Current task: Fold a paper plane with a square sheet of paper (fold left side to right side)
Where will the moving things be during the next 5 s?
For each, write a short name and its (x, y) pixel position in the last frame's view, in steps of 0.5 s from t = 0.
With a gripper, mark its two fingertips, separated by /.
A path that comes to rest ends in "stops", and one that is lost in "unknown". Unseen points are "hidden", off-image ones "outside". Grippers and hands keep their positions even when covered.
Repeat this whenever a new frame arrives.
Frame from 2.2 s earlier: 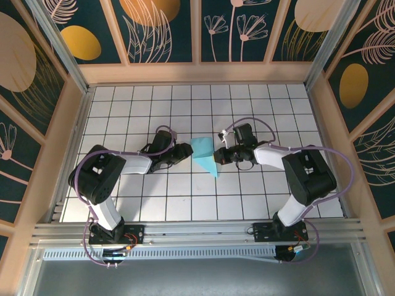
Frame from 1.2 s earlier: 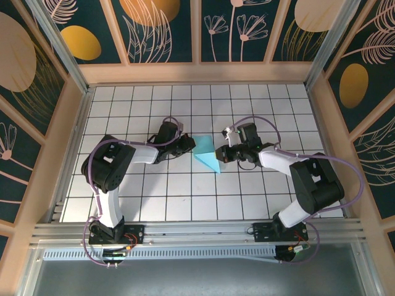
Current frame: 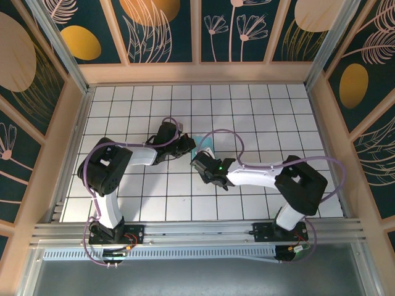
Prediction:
robot's left gripper: (195, 145)/(195, 145) (195, 145)/(195, 145) (195, 146)/(195, 146) (193, 145)/(196, 144) (174, 143)/(180, 138) (162, 148)/(167, 142) (162, 155)/(168, 149) (170, 158)/(176, 152) (179, 156)/(185, 152) (189, 157)/(195, 153) (195, 158)/(201, 153)
robot's right gripper: (206, 172)/(216, 166) (206, 169)/(215, 164) (207, 168)/(213, 164) (209, 166)/(211, 165) (210, 166)/(210, 166) (213, 166)/(213, 166) (213, 166)/(214, 165) (213, 167)/(213, 167) (213, 167)/(213, 167) (211, 167)/(211, 167) (209, 167)/(209, 167)

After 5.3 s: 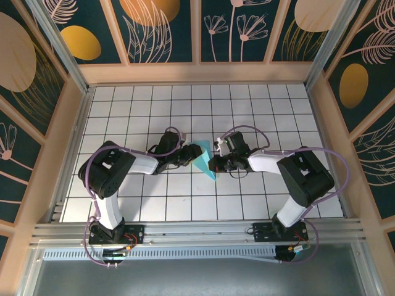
robot's right gripper: (208, 167)/(209, 167) (208, 168)/(208, 168) (208, 168)/(208, 168) (206, 167)/(210, 167) (209, 159)/(214, 159) (207, 159)/(212, 160) (207, 159)/(211, 160) (208, 160)/(209, 160) stops

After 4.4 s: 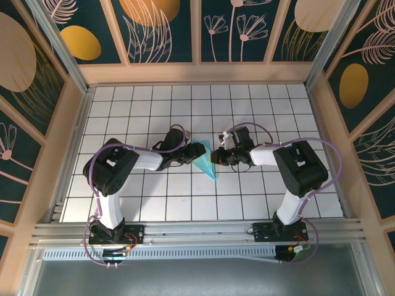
robot's left gripper: (199, 155)/(205, 151) (199, 155)/(205, 151) (199, 155)/(205, 151) (196, 154)/(202, 150) (196, 155)/(201, 152) (196, 155)/(201, 153) (196, 155)/(201, 152) (196, 155)/(201, 152) (196, 155)/(202, 152) (199, 149)/(202, 148) (207, 154)/(208, 154)

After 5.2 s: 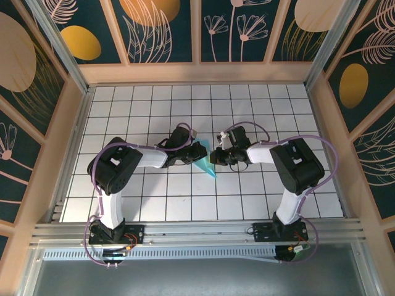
robot's right gripper: (210, 161)/(210, 161) (210, 161)/(211, 161) (209, 161)/(211, 161) (208, 160)/(211, 161) (212, 152)/(215, 152) (207, 169)/(207, 169) (207, 172)/(207, 172) (208, 174)/(208, 174) (209, 174)/(209, 174) stops

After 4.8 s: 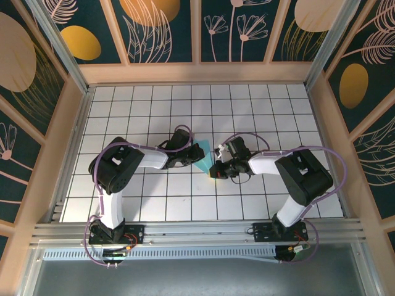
robot's right gripper: (210, 176)/(210, 176) (213, 179)/(213, 179) (218, 164)/(218, 164) (211, 165)/(211, 165) (209, 168)/(209, 168) stops

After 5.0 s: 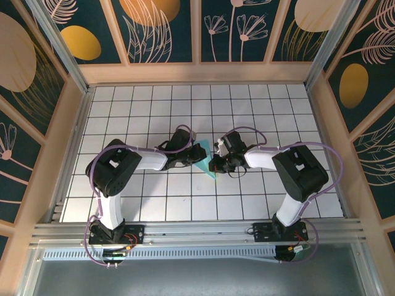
robot's left gripper: (205, 156)/(206, 156) (205, 156)/(205, 156) (195, 148)/(196, 148) (190, 139)/(190, 139) (185, 136)/(185, 136) (203, 152)/(203, 152) stops

